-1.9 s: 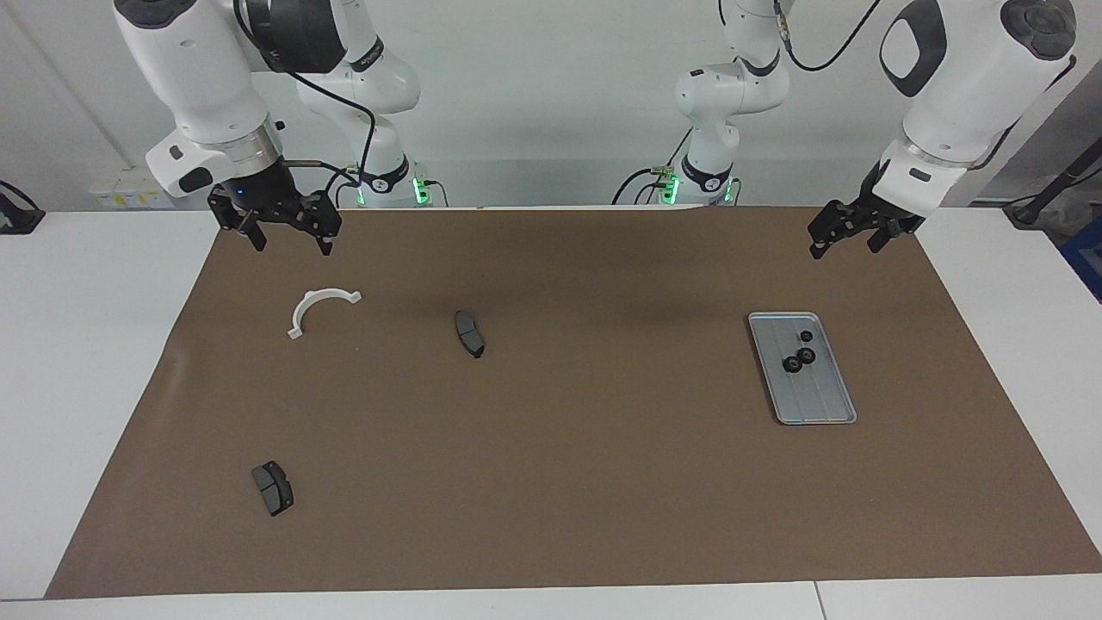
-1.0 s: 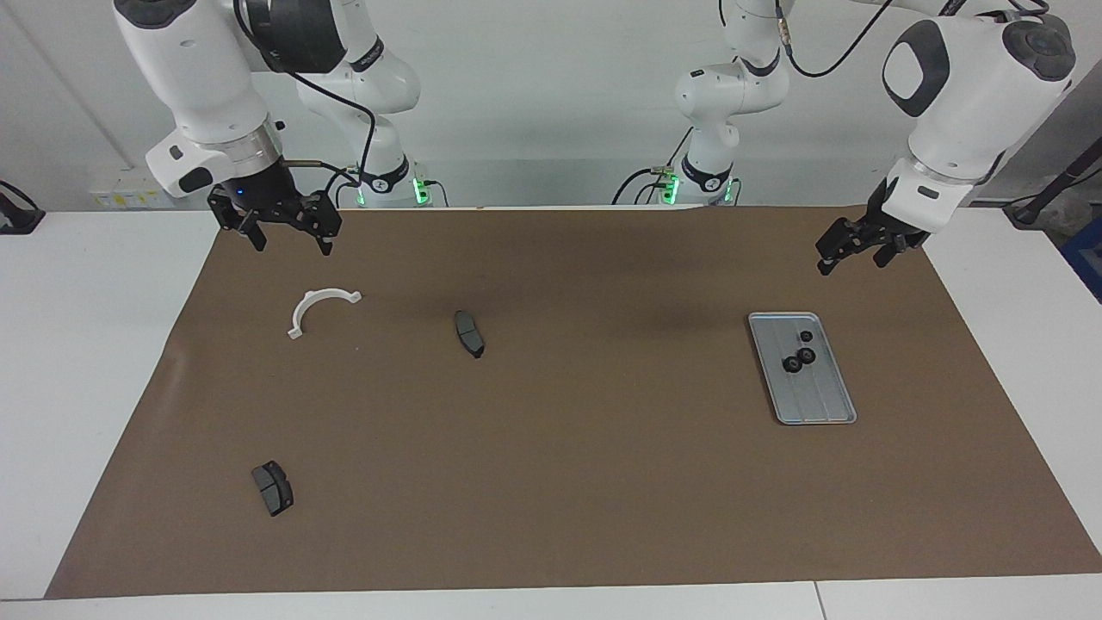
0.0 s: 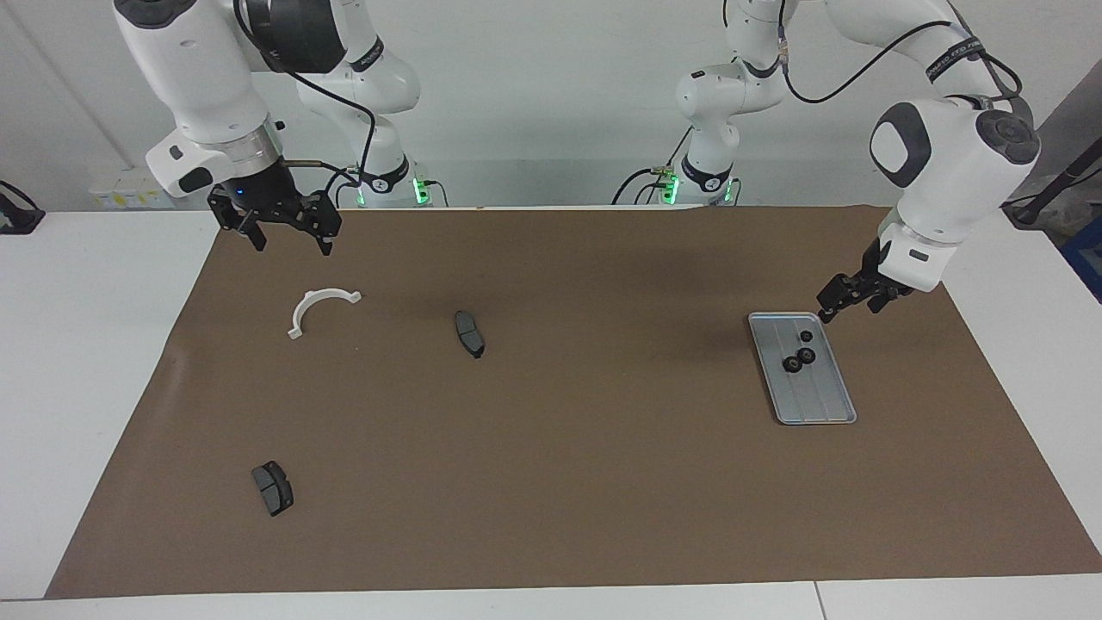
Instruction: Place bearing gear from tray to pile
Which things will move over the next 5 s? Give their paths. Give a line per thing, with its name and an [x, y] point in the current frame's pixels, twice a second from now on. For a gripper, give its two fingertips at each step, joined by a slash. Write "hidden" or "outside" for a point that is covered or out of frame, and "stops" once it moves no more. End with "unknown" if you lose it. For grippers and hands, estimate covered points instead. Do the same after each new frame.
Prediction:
robot's left gripper: [827, 317]/[872, 308] [812, 340]/[854, 330] [792, 355]/[829, 346] [781, 361]/[814, 355] [780, 360]/[814, 362] [784, 360]/[813, 365] [783, 362]/[809, 368] [788, 364]/[806, 369] [788, 364]/[806, 368] [793, 369]/[810, 372] [786, 377]/[804, 378]

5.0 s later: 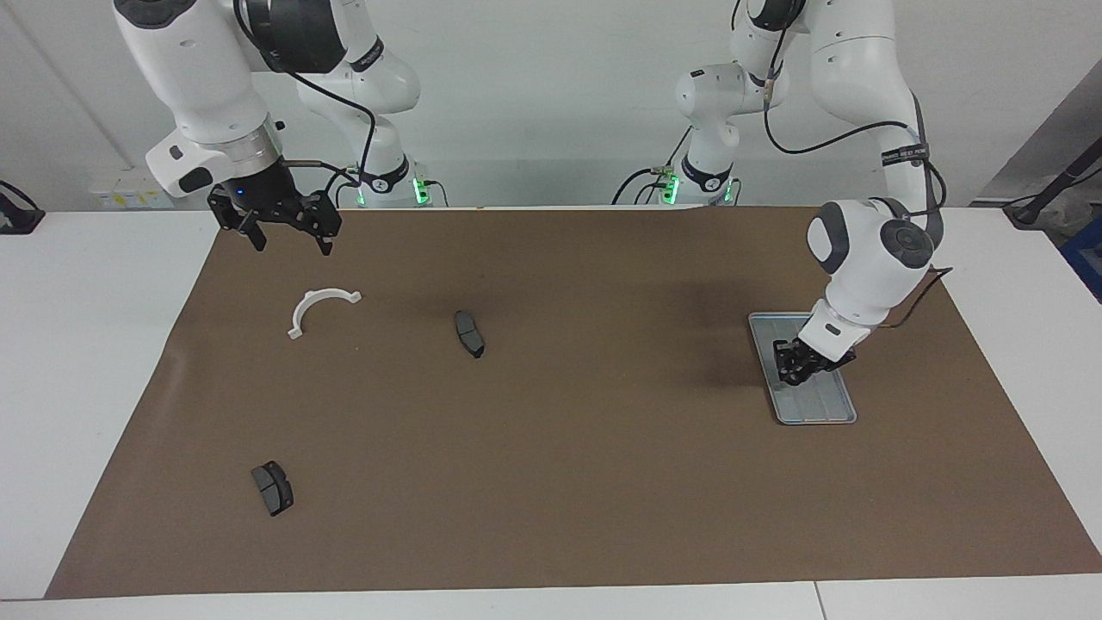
black bearing gear: [785, 375] [726, 371] [659, 360] [621, 354] [607, 355] stops
robot's left gripper: [786, 377]/[804, 378] [723, 375]/[740, 372] [643, 360]/[659, 356] [599, 353]/[615, 349] [591, 353]/[621, 344] [640, 361]/[669, 350] [723, 350]/[755, 345] [785, 345]/[817, 348] [806, 356]/[836, 361] stops
robot's right gripper: [263, 246]/[324, 250] [263, 246]/[324, 250] [264, 245]/[325, 249] [266, 249]/[328, 253] [303, 271]/[364, 272] [394, 306]/[451, 306] [483, 330]/[536, 331] [546, 348]/[595, 349] [576, 355]/[621, 355] [584, 355]/[623, 355] [586, 358]/[619, 357]

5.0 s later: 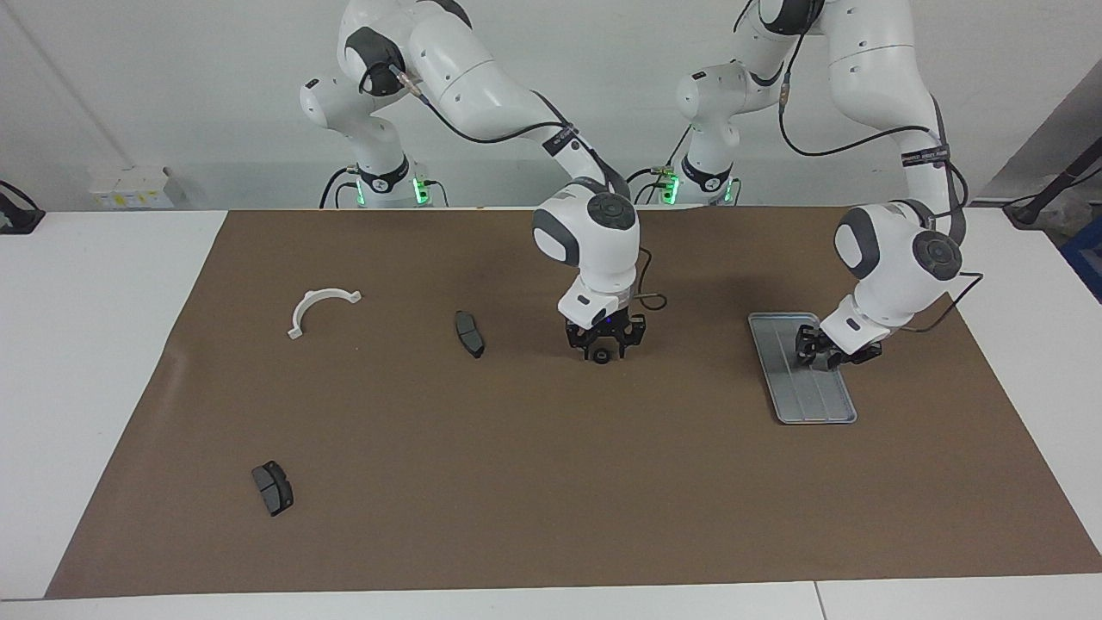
black bearing gear: [601, 356] [601, 356] [599, 358] [554, 365] [474, 367] [415, 360] [411, 349] stops
black bearing gear: [806, 355] [806, 355] [806, 355] [808, 356] [792, 360] [739, 363] [687, 359] [597, 348] [582, 355] stops
robot's left gripper: [803, 361]/[830, 365] [803, 360]/[826, 364] [805, 360]/[821, 363] [804, 362]/[820, 365] [805, 368]/[822, 370] [735, 370]/[751, 368] [644, 358]/[659, 355] [586, 352]/[601, 348] [573, 348]/[600, 339] [631, 353]/[658, 341] [727, 342]/[757, 336]
robot's right gripper: [586, 358]/[619, 357] [590, 360]/[614, 359] [592, 361]/[608, 361] [563, 375]/[581, 375] [461, 368]/[479, 371] [402, 359]/[418, 363] [401, 343]/[417, 347] [387, 339]/[423, 347] [374, 345]/[420, 355] [417, 352]/[466, 356] [492, 362]/[541, 364]

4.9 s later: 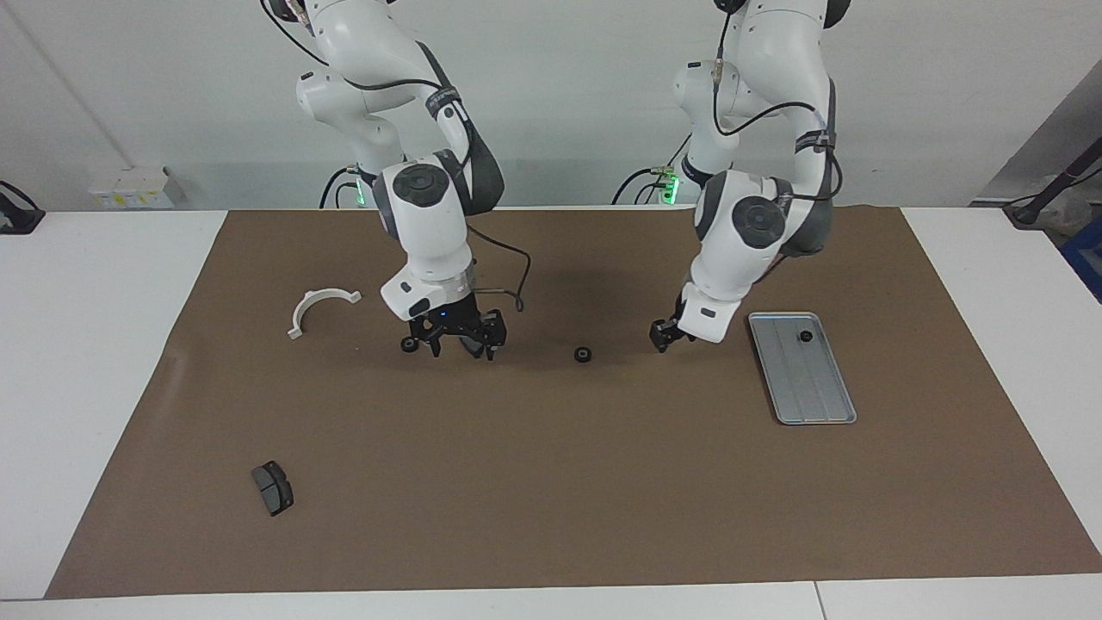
black bearing gear: [582, 355] [582, 355] [582, 355] [582, 355] [583, 355] [506, 359] [416, 366] [348, 375] [319, 383] [317, 394] [317, 396]
small black bearing gear: [806, 336] [806, 336] [806, 336] [806, 336] [806, 336] [804, 335] [802, 334] [802, 334] [804, 336] [810, 336] [747, 331]
robot's left gripper: [706, 343]/[734, 336] [777, 336]/[807, 335] [796, 338]/[824, 339] [796, 339]/[822, 339] [797, 337]/[820, 337] [797, 337]/[817, 337] [795, 337]/[813, 337] [799, 338]/[810, 338] [802, 340]/[813, 340] [809, 338]/[821, 338] [736, 337]/[748, 334]
robot's right gripper: [468, 359]/[517, 361] [538, 365]/[586, 367] [562, 358]/[604, 359] [569, 357]/[598, 357] [576, 358]/[592, 358] [524, 365]/[542, 365] [405, 369]/[423, 370] [320, 376]/[338, 376] [307, 387]/[324, 388] [290, 396]/[335, 397] [280, 363]/[335, 363]

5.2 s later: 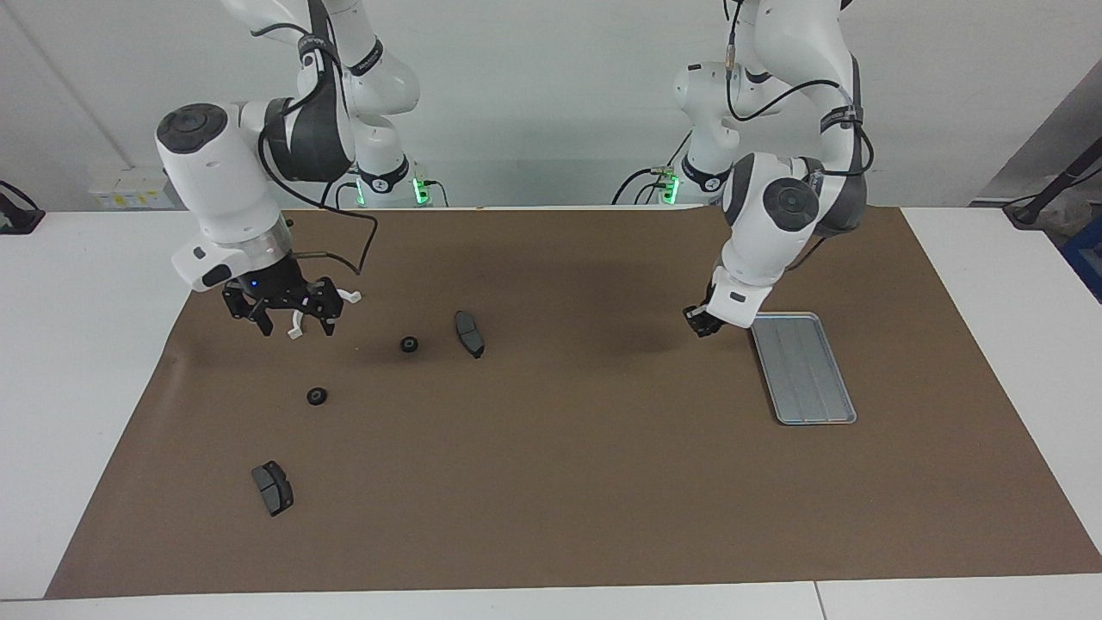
small black bearing gear: [697, 329] [614, 340] [585, 342] [582, 347] [582, 348] [582, 348] [582, 348] [582, 348] [582, 348] [582, 348] [572, 360]
robot's left gripper: [705, 334]/[716, 330] [619, 343]/[630, 339] [572, 344]/[588, 338] [585, 348]/[616, 334] [705, 326]/[738, 314] [776, 320]/[813, 312] [830, 315]/[875, 304] [847, 305]/[894, 294] [845, 300]/[892, 289] [842, 293]/[890, 282] [839, 287]/[892, 281]
robot's right gripper: [271, 333]/[328, 333] [256, 286]/[316, 287] [268, 278]/[327, 278] [306, 284]/[364, 284] [399, 322]/[454, 323] [501, 336]/[551, 337] [548, 361]/[595, 362] [563, 355]/[600, 355] [569, 351]/[598, 351] [574, 351]/[590, 351] [574, 355]/[586, 355]

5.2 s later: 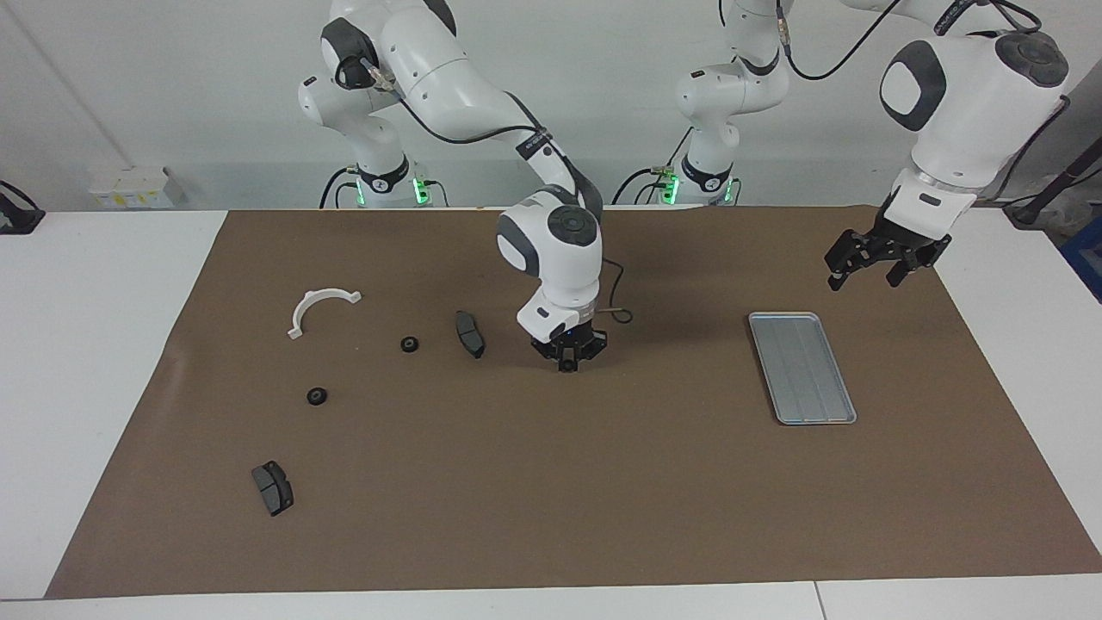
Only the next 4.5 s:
small black bearing gear: [568, 365] [486, 406] [397, 425] [378, 441] stops
robot's right gripper: [561, 368]/[573, 368] [482, 407]/[495, 408] [388, 424]/[401, 425] [361, 439]/[383, 440] [328, 421]/[382, 425] [287, 323]/[346, 331] [268, 254]/[329, 261] [246, 230]/[307, 236] stops

